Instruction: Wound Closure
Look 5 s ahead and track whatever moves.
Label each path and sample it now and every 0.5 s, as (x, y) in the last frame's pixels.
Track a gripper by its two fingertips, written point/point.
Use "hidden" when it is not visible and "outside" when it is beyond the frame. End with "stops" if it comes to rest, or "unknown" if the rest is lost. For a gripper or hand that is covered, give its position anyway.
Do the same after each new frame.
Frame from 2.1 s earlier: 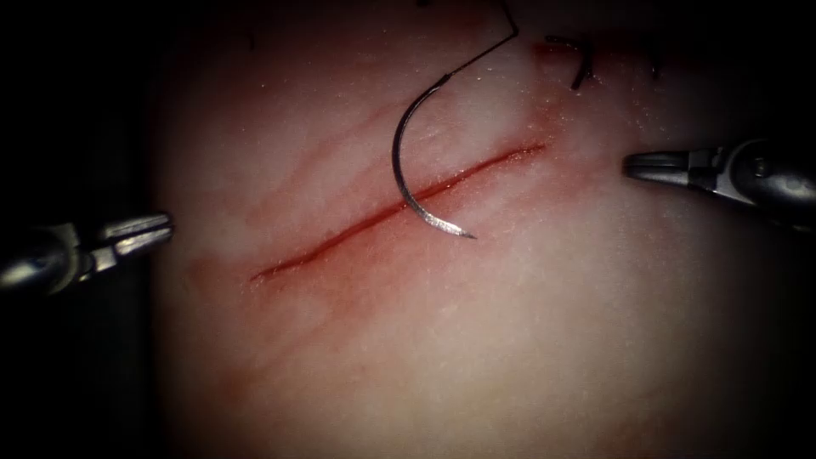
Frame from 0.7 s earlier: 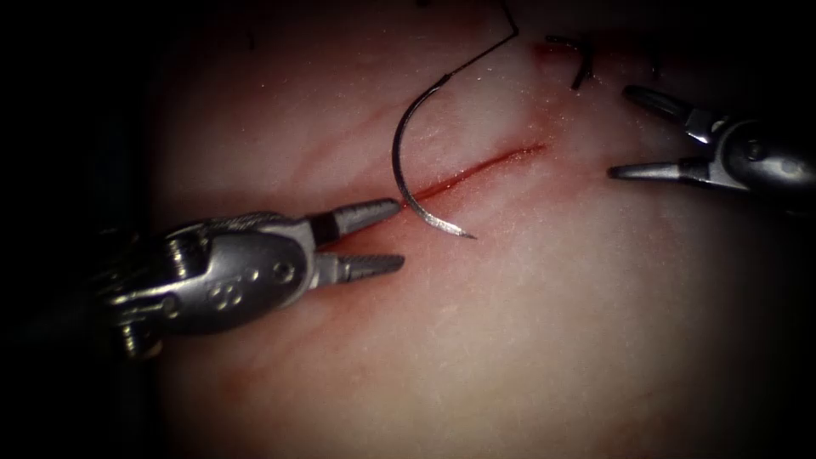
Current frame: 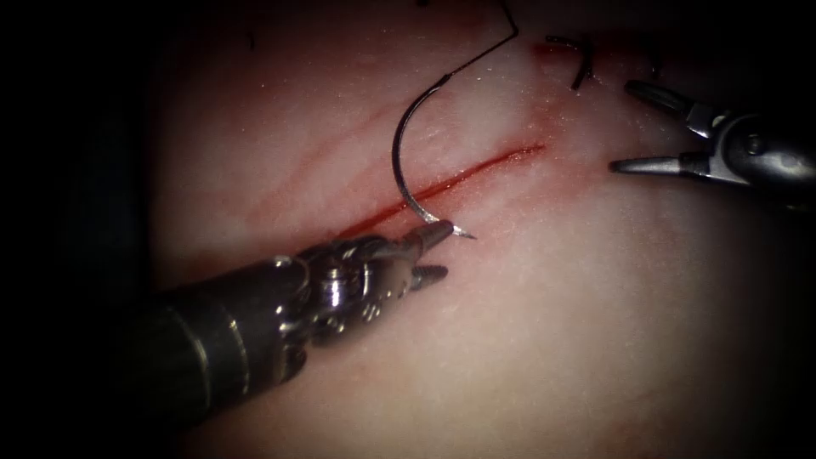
curved suture needle: (414, 166) (408, 167) (399, 166) (403, 171) (401, 184) (385, 178) (386, 186) (396, 201) (402, 207) (396, 204) (352, 231)
black suture thread: (492, 40) (474, 39) (451, 33) (471, 29) (473, 31) (435, 24) (437, 26) (459, 32) (469, 36) (437, 34) (367, 56)
left gripper: (451, 227)/(447, 272) (458, 216)/(452, 251) (458, 219)/(454, 237) (461, 240)/(455, 258) (449, 267)/(443, 287) (431, 269)/(426, 291) (431, 277)/(425, 300) (441, 293)/(436, 315) (446, 301)/(441, 323) (451, 240)/(445, 331) (310, 312)/(310, 399)
right gripper: (627, 85)/(611, 166) (626, 86)/(610, 166) (623, 85)/(605, 163) (590, 71)/(574, 143) (525, 61)/(520, 124) (477, 71)/(481, 127) (427, 86)/(432, 141) (388, 98)/(390, 156) (370, 112)/(374, 162) (360, 129)/(365, 149) (320, 162)/(325, 184)

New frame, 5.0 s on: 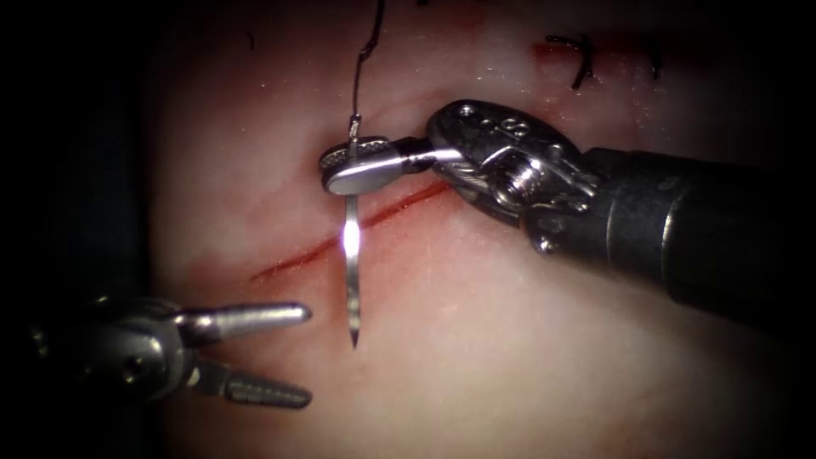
curved suture needle: (352, 231) (315, 214) (278, 198) (255, 181) (239, 157) (235, 150) (240, 153) (243, 156) (242, 165) (242, 174) (248, 186)
black suture thread: (367, 56) (345, 69) (323, 82) (310, 95) (288, 87) (275, 95) (274, 113) (273, 130) (274, 144) (276, 156) (285, 162)
left gripper: (310, 312)/(310, 399) (304, 318)/(306, 388) (298, 324)/(301, 377) (299, 314)/(302, 357) (303, 306)/(306, 345) (303, 308)/(306, 345) (301, 310)/(304, 347) stops
right gripper: (320, 162)/(325, 184) (279, 153)/(286, 175) (237, 144)/(246, 167) (213, 136)/(223, 159) (196, 116)/(205, 138) (191, 113)/(200, 135) (195, 120)/(205, 142) (198, 128)/(209, 150) (197, 139)/(207, 160) (196, 149)/(206, 170) (202, 161)/(213, 181)

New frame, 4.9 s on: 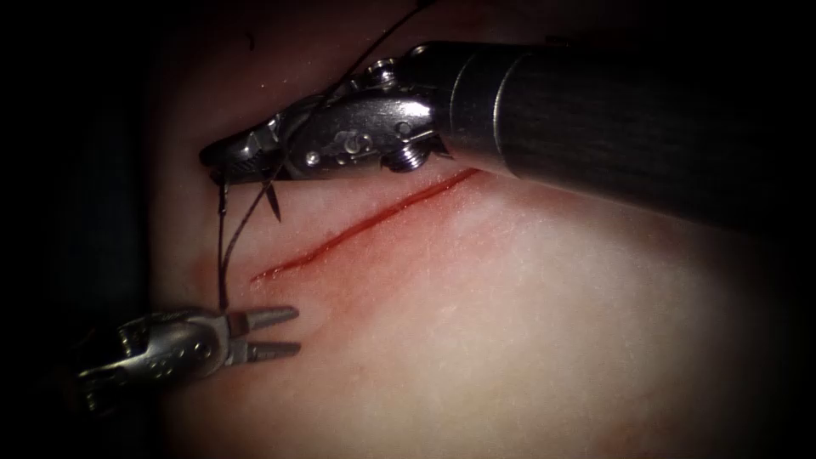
curved suture needle: (246, 180) (255, 210) (275, 253) (292, 266) (298, 276) (298, 278) (273, 222) (281, 223) (303, 267) (319, 282) (325, 296)
black suture thread: (282, 157) (297, 182) (336, 200) (360, 204) (372, 208) (374, 209) (279, 130) (307, 135) (360, 191) (376, 199) (386, 207)
left gripper: (298, 312)/(301, 347) (294, 312)/(297, 347) (291, 311)/(294, 347) (292, 311)/(294, 346) (300, 306)/(303, 340) (312, 309)/(315, 342) (338, 330)/(339, 358) (325, 331)/(325, 358) (312, 327)/(312, 354) (306, 326)/(306, 352) (306, 325)/(306, 351)
right gripper: (200, 156)/(210, 176) (210, 182)/(222, 200) (235, 232)/(246, 249) (254, 247)/(265, 264) (259, 258)/(270, 276) (259, 258)/(270, 278) (216, 196)/(222, 218) (236, 199)/(243, 219) (257, 244)/(266, 262) (273, 263)/(282, 280) (278, 277)/(287, 296)

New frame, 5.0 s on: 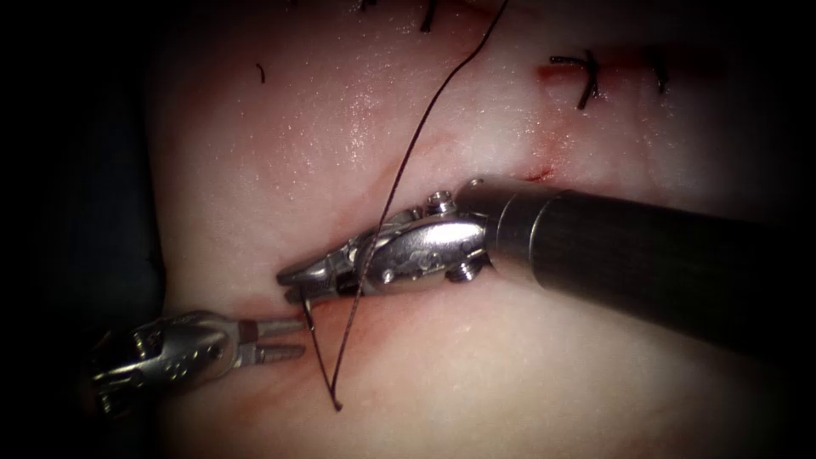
curved suture needle: (325, 296) (291, 251) (283, 245) (275, 238) (269, 234) (268, 236) (268, 239) (272, 243) (269, 249) (243, 271) (227, 284)
black suture thread: (386, 207) (326, 158) (276, 131) (225, 104) (184, 82) (181, 79) (179, 76) (183, 74) (195, 111) (224, 305) (198, 414)
left gripper: (306, 325)/(306, 351) (345, 338)/(345, 363) (338, 339)/(337, 363) (330, 340)/(329, 363) (324, 341)/(323, 364) (325, 343)/(323, 366) (325, 347)/(324, 368) (322, 351)/(322, 371) (320, 350)/(320, 369) (316, 338)/(316, 360) (314, 331)/(314, 354)
right gripper: (278, 277)/(287, 296) (238, 224)/(245, 245) (235, 211)/(238, 229) (232, 197)/(230, 213) (229, 187)/(224, 201) (226, 193)/(221, 206) (226, 199)/(222, 212) (235, 206)/(234, 219) (229, 217)/(228, 230) (193, 265)/(195, 276) (175, 291)/(177, 302)

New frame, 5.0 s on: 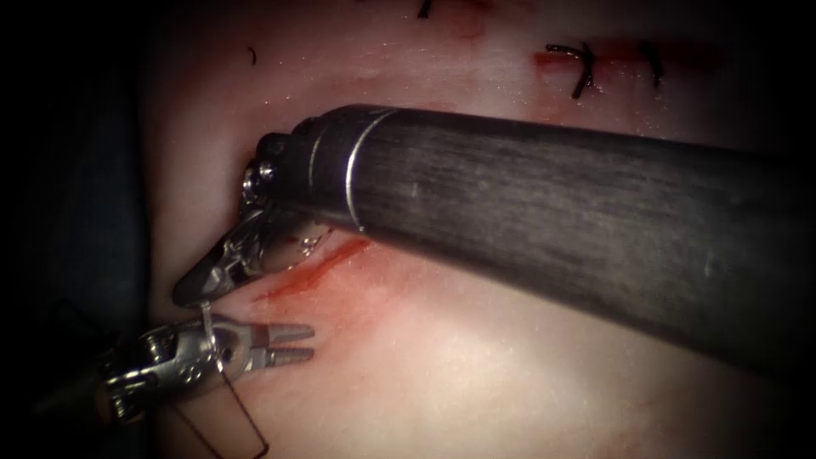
curved suture needle: (227, 284) (228, 279) (228, 272) (228, 270) (228, 269) (228, 269) (228, 268) (226, 264) (226, 261) (234, 250) (256, 233)
black suture thread: (198, 414) (194, 393) (186, 371) (185, 369) (185, 368) (185, 367) (183, 365) (179, 357) (176, 353) (168, 324) (157, 265)
right gripper: (175, 291)/(177, 302) (166, 226)/(154, 241) (204, 149)/(175, 185) (209, 147)/(202, 207) (218, 174)/(239, 240) (215, 211)/(261, 274) (181, 231)/(222, 281) (174, 240)/(199, 272) (169, 235)/(198, 272) (185, 231)/(199, 254) (200, 205)/(207, 229)

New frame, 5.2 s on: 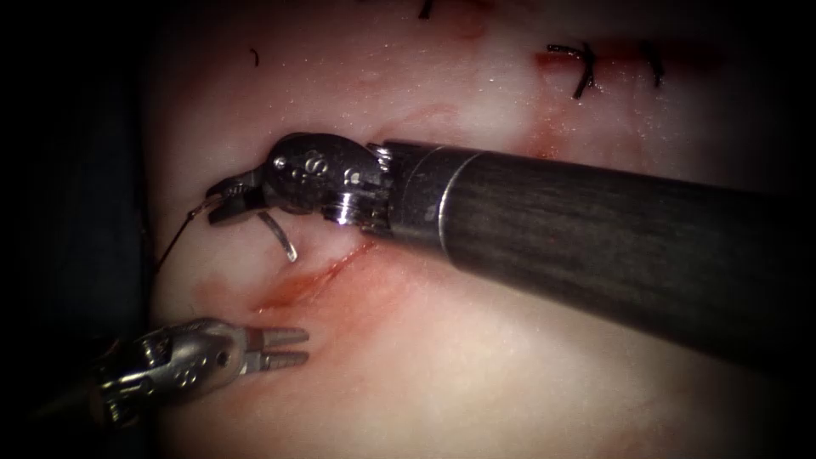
curved suture needle: (265, 227) (260, 230) (263, 244) (265, 260) (265, 274) (265, 292) (278, 302) (284, 294) (291, 285) (292, 270) (288, 250)
black suture thread: (153, 242) (157, 194) (159, 188) (159, 206) (158, 218) (158, 229) (175, 212) (183, 216) (190, 220) (191, 214) (182, 195)
left gripper: (309, 335)/(309, 358) (308, 336)/(308, 359) (309, 340)/(310, 362) (309, 345)/(309, 366) (307, 346)/(307, 367) (305, 346)/(305, 367) (302, 344)/(302, 366) (300, 336)/(300, 359) (298, 329)/(297, 351) (299, 312)/(296, 346) (302, 288)/(296, 343)
right gripper: (207, 194)/(210, 219) (208, 189)/(206, 215) (215, 203)/(210, 229) (216, 222)/(210, 248) (216, 239)/(211, 266) (221, 260)/(214, 288) (231, 277)/(226, 296) (233, 264)/(229, 283) (236, 251)/(233, 270) (255, 207)/(247, 227) (289, 133)/(272, 157)

